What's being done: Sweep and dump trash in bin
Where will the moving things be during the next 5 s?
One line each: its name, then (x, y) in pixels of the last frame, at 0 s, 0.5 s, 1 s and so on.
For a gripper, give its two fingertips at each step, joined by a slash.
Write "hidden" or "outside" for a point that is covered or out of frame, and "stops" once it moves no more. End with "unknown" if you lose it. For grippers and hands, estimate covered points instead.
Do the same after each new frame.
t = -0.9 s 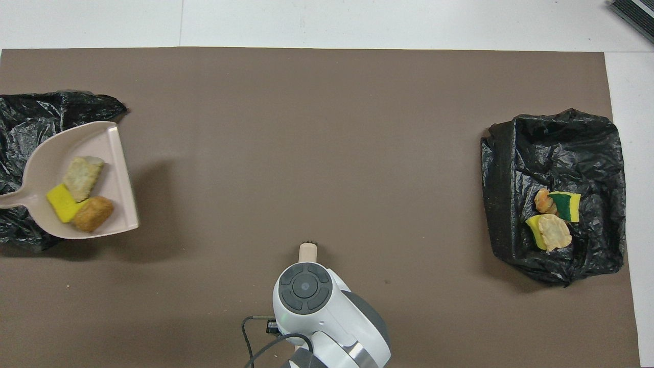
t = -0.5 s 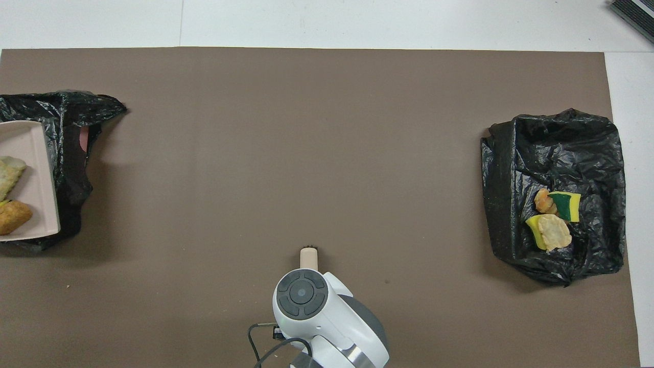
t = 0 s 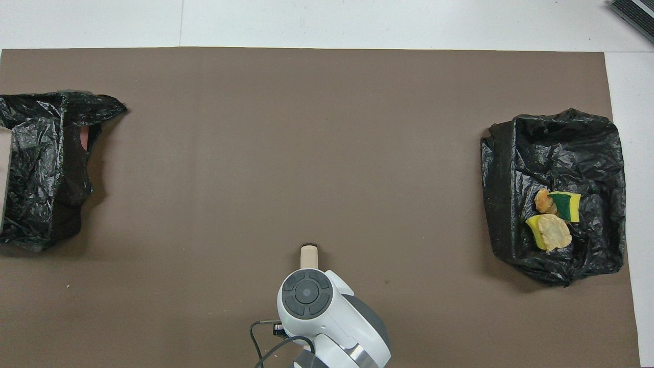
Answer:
beige dustpan: (0, 182) hidden hidden (53, 143) (140, 135) (232, 130) (282, 126) (305, 131) (312, 143) stops
robot's left gripper: outside outside outside outside (89, 172)/(79, 160) (210, 180)/(198, 174) (285, 174)/(271, 173) (310, 176)/(297, 177) (320, 185)/(301, 185) (309, 177)/(269, 176) (214, 175)/(165, 170)
robot's right gripper: (315, 334)/(301, 334) (330, 309)/(291, 309) (418, 206)/(378, 209) (521, 167)/(474, 168) (617, 184)/(561, 185) (622, 186)/(565, 186) (620, 186)/(564, 186) (610, 186)/(555, 186) stops

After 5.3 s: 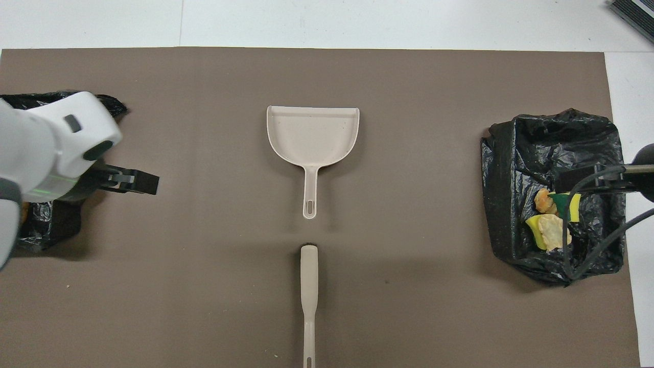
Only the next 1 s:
robot's left gripper: (147, 186)/(92, 180) (37, 192)/outside (35, 184)/outside

